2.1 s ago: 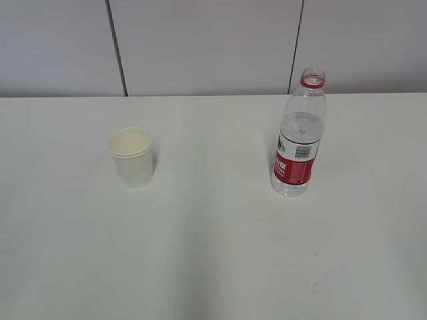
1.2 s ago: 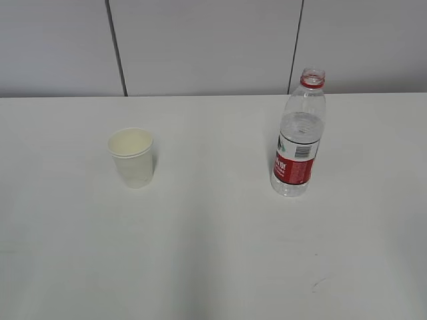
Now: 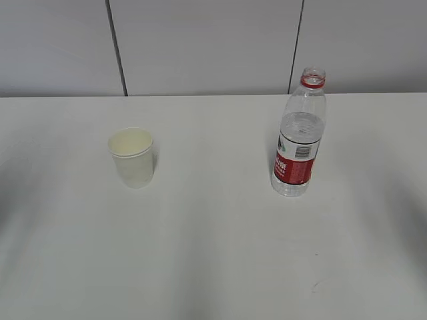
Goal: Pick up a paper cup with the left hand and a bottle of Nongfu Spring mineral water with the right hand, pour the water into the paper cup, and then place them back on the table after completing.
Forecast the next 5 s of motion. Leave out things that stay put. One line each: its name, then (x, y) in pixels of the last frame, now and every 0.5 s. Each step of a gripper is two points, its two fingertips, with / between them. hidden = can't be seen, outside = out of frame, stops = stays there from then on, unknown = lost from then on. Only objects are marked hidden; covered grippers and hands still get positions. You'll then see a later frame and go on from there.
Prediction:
robot's left gripper: outside outside/(22, 139) (52, 200)/(74, 210) (61, 188)/(83, 199) (110, 174)/(137, 186) (125, 150)/(152, 158) (123, 147)/(150, 153) (125, 151)/(148, 156) (126, 151)/(147, 156) (127, 150)/(147, 156) (132, 152)/(152, 158)
robot's right gripper: outside outside outside outside outside outside outside outside outside (391, 110)/outside (343, 136)/(378, 129)

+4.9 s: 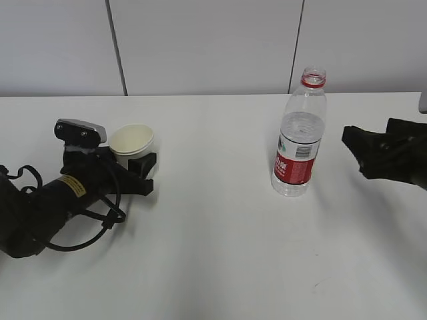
white paper cup: (133, 153) (136, 155) (137, 155) (138, 155) (142, 157) (149, 161) (155, 165) (169, 172) (189, 181) (200, 173) (211, 164)
clear water bottle with red label: (299, 137) (299, 136) (300, 135) (300, 133) (299, 132) (300, 131) (300, 131) (300, 131) (298, 131) (292, 122) (285, 112)
robot's left gripper: (131, 152)/(151, 158) (134, 152)/(154, 159) (135, 153)/(155, 159) (136, 153)/(156, 160) (137, 153)/(157, 161) (145, 156)/(164, 165) (155, 162)/(171, 171) (164, 168)/(179, 178) (189, 177)/(203, 189) (212, 172)/(226, 183) (214, 160)/(228, 171)
robot's right gripper: (349, 134)/(385, 128) (314, 152)/(348, 146) (298, 148)/(329, 140) (289, 139)/(319, 130) (278, 147)/(306, 137) (282, 145)/(303, 138) (284, 144)/(303, 138) (284, 144)/(303, 138) (283, 146)/(302, 138) (274, 144)/(292, 134) (273, 129)/(291, 116)

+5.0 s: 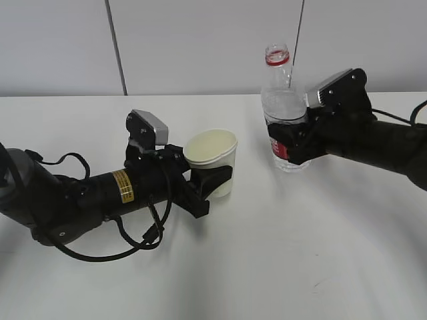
white paper cup: (211, 163) (211, 167) (211, 167) (212, 166) (212, 166) (213, 168) (215, 170) (216, 171) (220, 171) stops
clear water bottle with red label: (285, 111) (281, 92) (280, 80) (282, 86) (283, 91) (285, 94) (286, 97) (288, 99) stops
robot's left gripper: (213, 161)/(228, 172) (212, 164)/(227, 175) (212, 164)/(226, 175) (211, 164)/(225, 176) (214, 163)/(228, 175) (215, 165)/(230, 177) (216, 166)/(230, 178) (218, 168)/(232, 180) (224, 168)/(238, 181) stops
robot's right gripper: (273, 126)/(291, 113) (271, 107)/(288, 91) (272, 98)/(290, 83) (275, 104)/(291, 84) (278, 108)/(291, 86) (280, 110)/(291, 85) (281, 111)/(290, 85) (281, 111)/(289, 85) (282, 111)/(288, 84) (285, 111)/(289, 84) (286, 110)/(289, 83)

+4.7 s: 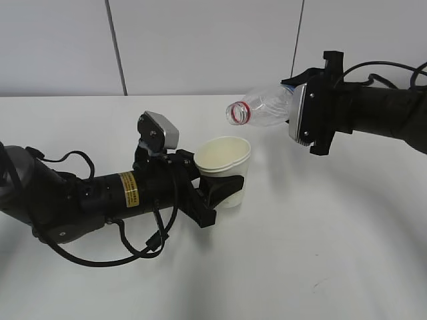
robot's right gripper: (285, 111)/(288, 84) (287, 110)/(289, 83) (287, 108)/(289, 81) (289, 106)/(290, 79) (290, 105)/(290, 78) (292, 103)/(292, 76) stops

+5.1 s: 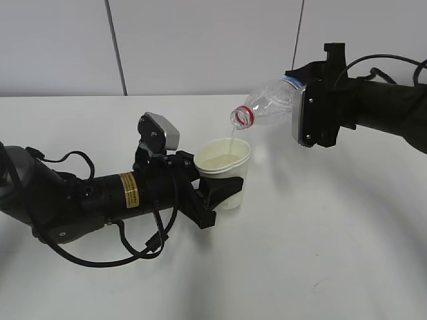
white paper cup: (223, 173) (222, 173) (222, 175) (215, 174) (183, 160) (149, 144) (136, 142) (127, 142) (124, 143) stops
clear water bottle with red label: (290, 95) (292, 92) (292, 87) (303, 77) (306, 74) (307, 73) (307, 73) (307, 73) (307, 73) (308, 73) (305, 79)
robot's left gripper: (225, 169)/(239, 182) (225, 169)/(239, 182) (224, 171)/(238, 183) (218, 172)/(232, 185) (183, 155)/(196, 164) (147, 140)/(162, 148) (126, 132)/(143, 138) (123, 141)/(140, 146) (123, 141)/(141, 146) (118, 141)/(144, 149) (100, 158)/(128, 165)
robot's right gripper: (292, 101)/(293, 74) (292, 102)/(299, 76) (292, 102)/(307, 79) (296, 93)/(316, 81) (295, 90)/(316, 84) (294, 90)/(315, 85) stops

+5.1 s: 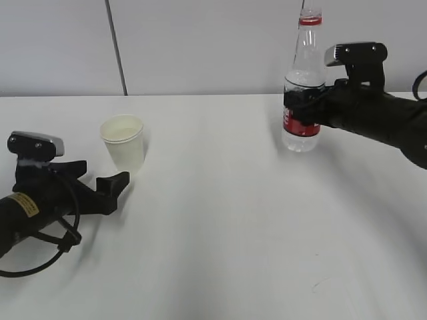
clear water bottle with red label: (304, 83) (293, 104) (289, 111) (289, 112) (289, 114) (290, 118) (289, 121) stops
robot's left gripper: (93, 168)/(122, 176) (84, 177)/(113, 184) (84, 177)/(113, 184) (84, 177)/(113, 184) (84, 177)/(113, 184) (84, 177)/(113, 184) (84, 177)/(113, 184) (85, 177)/(114, 185) (87, 178)/(116, 186) (84, 178)/(113, 187) (71, 165)/(101, 173)
robot's right gripper: (291, 98)/(311, 94) (279, 117)/(298, 114) (274, 123)/(293, 119) (274, 123)/(294, 119) (271, 126)/(296, 121) (272, 134)/(297, 129) (271, 135)/(297, 129) (276, 143)/(303, 135) (290, 154)/(320, 146) (306, 160)/(338, 152) (337, 156)/(372, 147)

